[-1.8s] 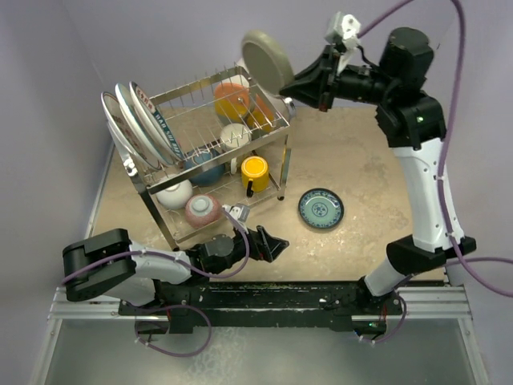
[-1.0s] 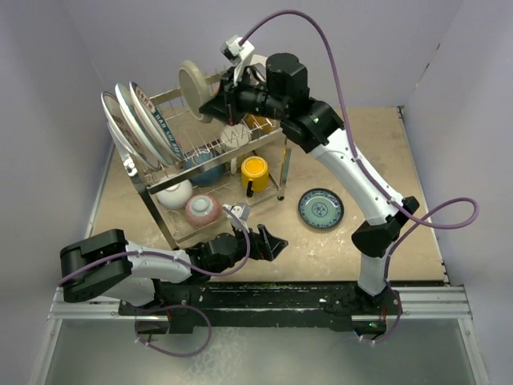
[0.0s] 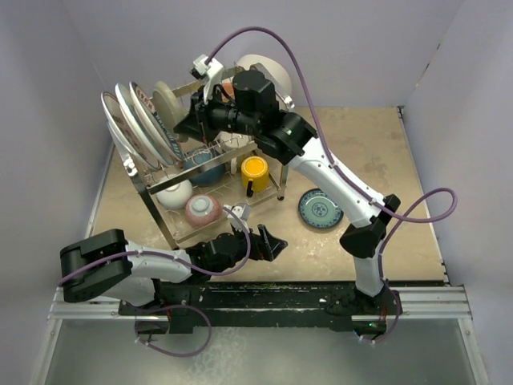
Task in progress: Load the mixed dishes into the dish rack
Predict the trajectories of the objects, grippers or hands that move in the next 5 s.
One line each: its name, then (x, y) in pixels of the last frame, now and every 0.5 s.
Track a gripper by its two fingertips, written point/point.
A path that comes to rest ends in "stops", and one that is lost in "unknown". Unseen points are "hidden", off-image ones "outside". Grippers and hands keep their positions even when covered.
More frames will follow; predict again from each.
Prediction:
small beige plate: (171, 111) (175, 115) (175, 124) (174, 133) stops
robot's right gripper: (176, 126)/(177, 124) (179, 128)/(180, 127) (173, 132)/(182, 121) (174, 130)/(183, 117) (184, 159)/(188, 133) (265, 173)/(259, 140) (315, 175)/(323, 157) (334, 178)/(345, 172) (339, 191)/(350, 185) (338, 197)/(345, 194) (337, 200)/(341, 199)

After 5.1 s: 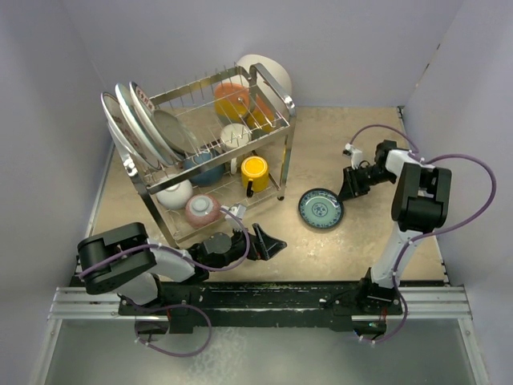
blue patterned green plate: (321, 209) (321, 210) (320, 208) (316, 207) (310, 212) (307, 215) (301, 218) (288, 226) (282, 232) stops
robot's left gripper: (270, 241)/(285, 244) (270, 242)/(286, 245) (271, 242)/(287, 246) (276, 226)/(295, 235) (283, 213)/(301, 218) (290, 216)/(291, 216) (284, 221)/(284, 221) (272, 233)/(272, 233) (267, 240)/(267, 240) stops
robot's right gripper: (337, 200)/(340, 199) (338, 201)/(338, 201) (335, 197)/(335, 197) (332, 191)/(332, 191) (321, 193)/(321, 193) (317, 195)/(317, 195) (317, 199)/(317, 191) (318, 215)/(314, 190) (317, 243)/(308, 212) (310, 248)/(299, 225) (303, 243)/(295, 230)

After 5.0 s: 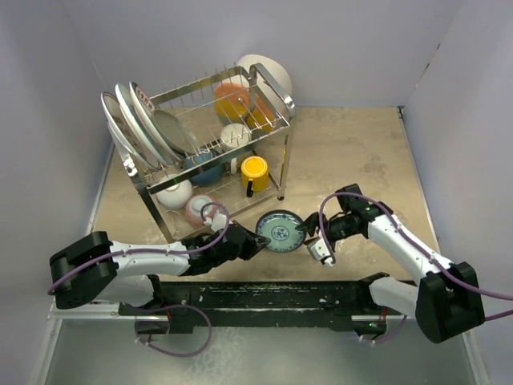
blue patterned green plate: (281, 231) (281, 230) (281, 230) (286, 228) (304, 202) (322, 175) (347, 124) (339, 77) (277, 77) (216, 86) (199, 100)
robot's left gripper: (268, 240)/(268, 240) (268, 239)/(268, 239) (266, 240)/(268, 236) (262, 246)/(273, 229) (260, 244)/(274, 228) (257, 244)/(274, 235) (263, 240)/(281, 235) (264, 240)/(283, 237) stops
robot's right gripper: (303, 243)/(295, 230) (300, 239)/(296, 233) (298, 238)/(298, 237) (303, 238)/(302, 237) (318, 222)/(317, 221) (331, 192)/(332, 191) (350, 145)/(351, 144) (344, 92)/(345, 91) (287, 86)/(288, 85) (228, 95)/(228, 94) (200, 116)/(200, 115)

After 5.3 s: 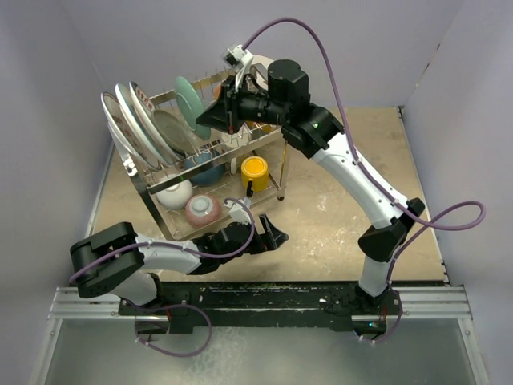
blue patterned green plate: (192, 108) (192, 114) (192, 120) (185, 125) (181, 128) stops
robot's left gripper: (267, 240)/(287, 237) (267, 240)/(287, 237) (267, 240)/(287, 237) (267, 240)/(287, 237) (268, 241)/(287, 238) (270, 241)/(289, 240) (279, 239)/(298, 244) (284, 216)/(303, 232) (287, 202)/(305, 222) (281, 202)/(299, 222) (281, 202)/(299, 221)
robot's right gripper: (197, 118)/(198, 117) (195, 120)/(196, 119) (194, 124)/(196, 122) (190, 131)/(194, 125) (190, 144)/(198, 124) (243, 143)/(247, 108) (322, 137)/(340, 113) (343, 150)/(370, 141) (350, 151)/(379, 148) (352, 145)/(381, 146) (351, 146)/(379, 145)

